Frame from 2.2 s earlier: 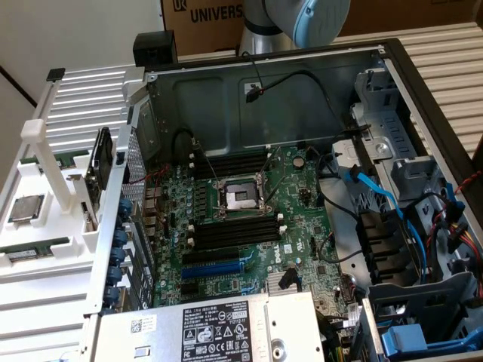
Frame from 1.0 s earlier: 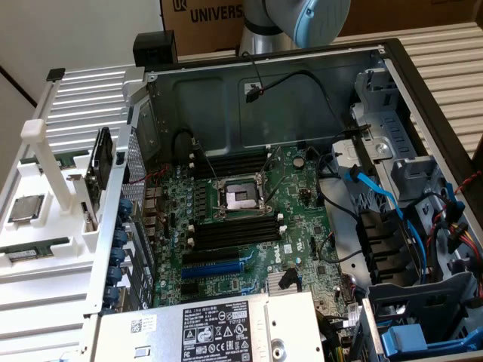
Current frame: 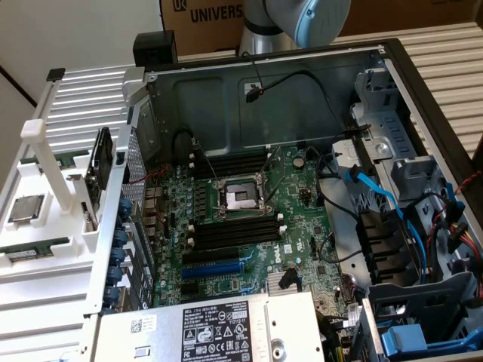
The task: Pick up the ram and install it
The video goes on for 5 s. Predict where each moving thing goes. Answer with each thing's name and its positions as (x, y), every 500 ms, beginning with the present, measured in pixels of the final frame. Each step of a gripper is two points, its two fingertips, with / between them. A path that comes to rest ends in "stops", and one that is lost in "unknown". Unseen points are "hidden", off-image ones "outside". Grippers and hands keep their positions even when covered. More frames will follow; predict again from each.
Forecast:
black robot gripper: outside outside (0, 224)/(8, 205) (0, 234)/(11, 215) (0, 241)/(14, 222) (1, 246)/(16, 229) (7, 245)/(19, 231) (16, 238)/(22, 225) (16, 239)/(22, 227) (15, 245)/(21, 233) (20, 245)/(25, 234)

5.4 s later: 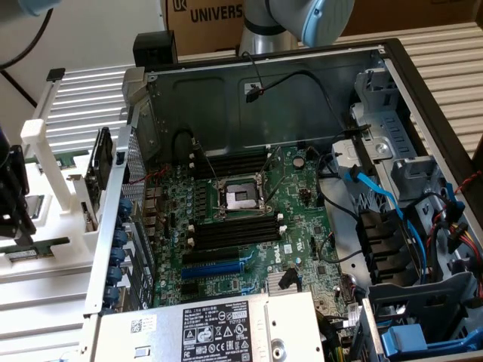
black robot gripper: (25, 245)/(29, 234) (27, 246)/(31, 235) (28, 247)/(33, 235) (29, 247)/(35, 235) (31, 248)/(35, 237) (32, 248)/(36, 237) (33, 249)/(37, 238) stops

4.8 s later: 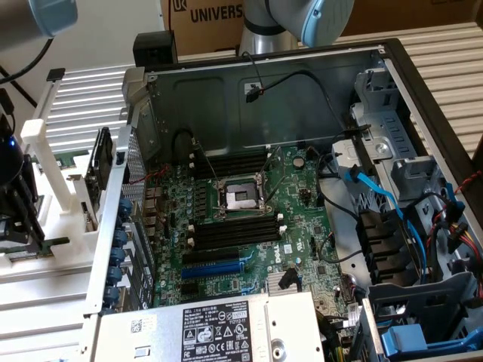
green RAM stick: (32, 250) (32, 250) (32, 250) (32, 250) (32, 250) (32, 250) (31, 247) (30, 244) (30, 241) (29, 239) (29, 237)
black robot gripper: (34, 252)/(38, 241) (34, 252)/(38, 241) (34, 252)/(38, 241) (34, 251)/(38, 242) (35, 250)/(38, 243) (35, 249)/(37, 244) (34, 246)/(35, 242) (32, 243)/(34, 239) (30, 240)/(32, 236) (28, 237)/(30, 233) (27, 235)/(29, 231)

